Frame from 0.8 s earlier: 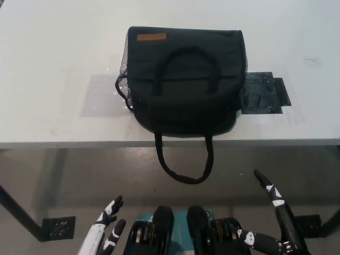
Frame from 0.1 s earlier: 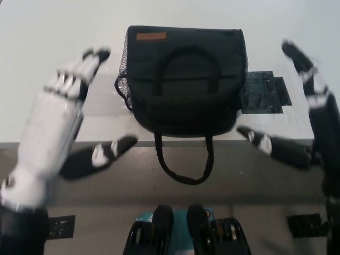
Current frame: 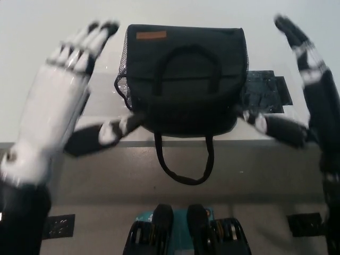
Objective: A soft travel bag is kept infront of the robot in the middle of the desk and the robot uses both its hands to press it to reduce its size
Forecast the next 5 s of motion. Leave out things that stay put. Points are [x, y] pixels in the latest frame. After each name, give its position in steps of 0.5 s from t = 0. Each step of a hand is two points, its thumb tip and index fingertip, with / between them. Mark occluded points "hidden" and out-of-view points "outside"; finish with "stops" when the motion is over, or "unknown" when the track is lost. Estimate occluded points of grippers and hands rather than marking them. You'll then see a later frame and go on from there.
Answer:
black soft travel bag: [184, 82] [184, 82] [184, 82] [184, 82] [176, 98] [170, 113] [168, 118] [169, 113] [171, 106] stops
left robot hand: [143, 116]/[116, 25] [166, 43]/[138, 10] [192, 4]/[164, 0] [201, 15]/[168, 0] [192, 64]/[161, 42] [186, 102]/[157, 75] [185, 114]/[155, 84] [183, 99]/[154, 66] [185, 43]/[153, 22] [180, 34]/[152, 0] [155, 110]/[134, 54]
right robot hand: [235, 110]/[277, 19] [209, 66]/[237, 7] [191, 49]/[211, 0] [189, 63]/[207, 6] [182, 92]/[201, 43] [176, 115]/[194, 72] [175, 122]/[191, 80] [173, 110]/[191, 63] [180, 58]/[210, 21] [206, 48]/[242, 0] [230, 109]/[266, 32]

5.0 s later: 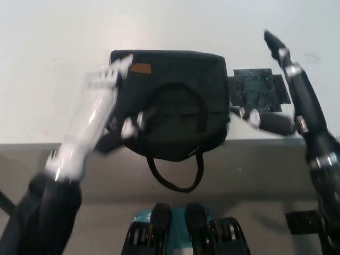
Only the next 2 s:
left robot hand: [155, 110]/[134, 54] [117, 194]/[114, 141] [95, 241]/[101, 199] [95, 233]/[98, 205] [93, 229]/[96, 200]
right robot hand: [230, 109]/[266, 32] [240, 194]/[275, 119] [246, 244]/[278, 178] [245, 240]/[276, 187] [245, 237]/[278, 185]

